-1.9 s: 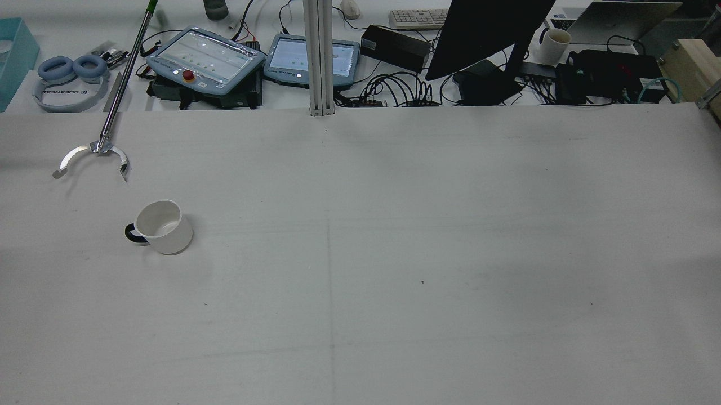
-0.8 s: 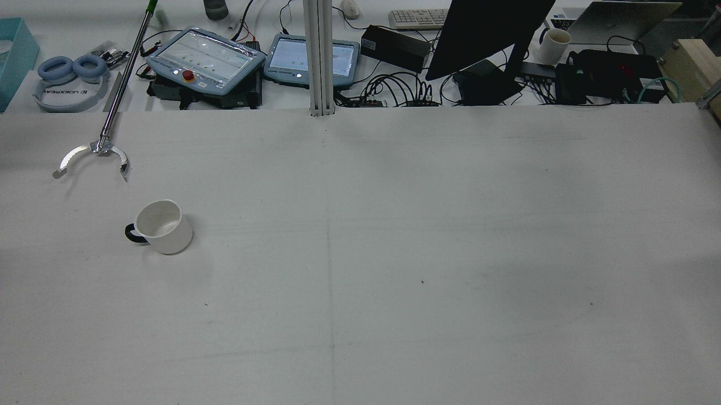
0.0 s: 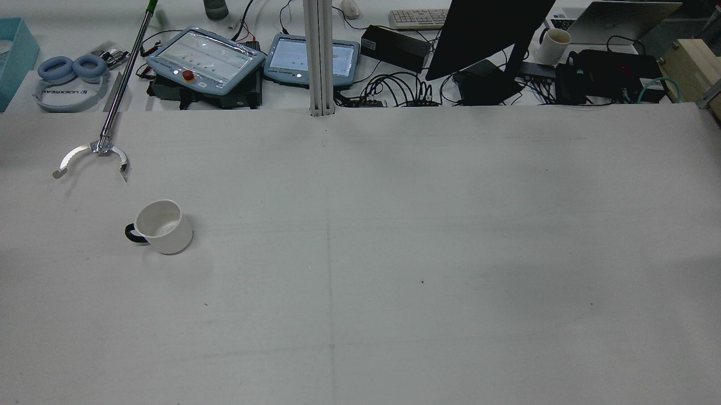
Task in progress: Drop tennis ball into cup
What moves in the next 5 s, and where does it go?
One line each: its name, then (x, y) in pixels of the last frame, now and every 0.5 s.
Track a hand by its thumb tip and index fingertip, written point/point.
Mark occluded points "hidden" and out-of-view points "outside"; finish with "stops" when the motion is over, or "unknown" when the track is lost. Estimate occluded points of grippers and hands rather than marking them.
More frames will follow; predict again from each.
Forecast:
human hand on the left: outside outside outside outside outside outside outside outside outside (287, 24)/(277, 31) (305, 13)/(300, 22)

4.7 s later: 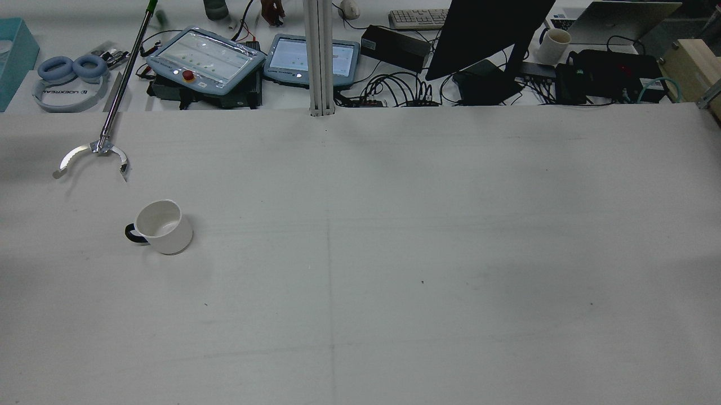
yellow tennis ball: hidden hidden hidden (11, 87) (48, 128) (56, 160) (85, 186) (109, 176) (125, 161) (128, 164) (150, 206)
black and white robot hand: outside outside outside (15, 115)/(34, 95) (63, 155)/(86, 135) (69, 187)/(90, 170) (96, 212)/(117, 194) (118, 202)/(141, 190) (137, 187)/(160, 179) (148, 187)/(181, 156) (151, 189)/(189, 140)
human hand on the left: (283, 16)/(279, 25) (326, 11)/(319, 19) (354, 7)/(346, 14) (361, 4)/(354, 10) stops
human hand on the right: outside outside (395, 5)/(401, 9) (398, 2)/(404, 8) outside outside outside outside outside (421, 4)/(432, 13) (419, 3)/(430, 12)

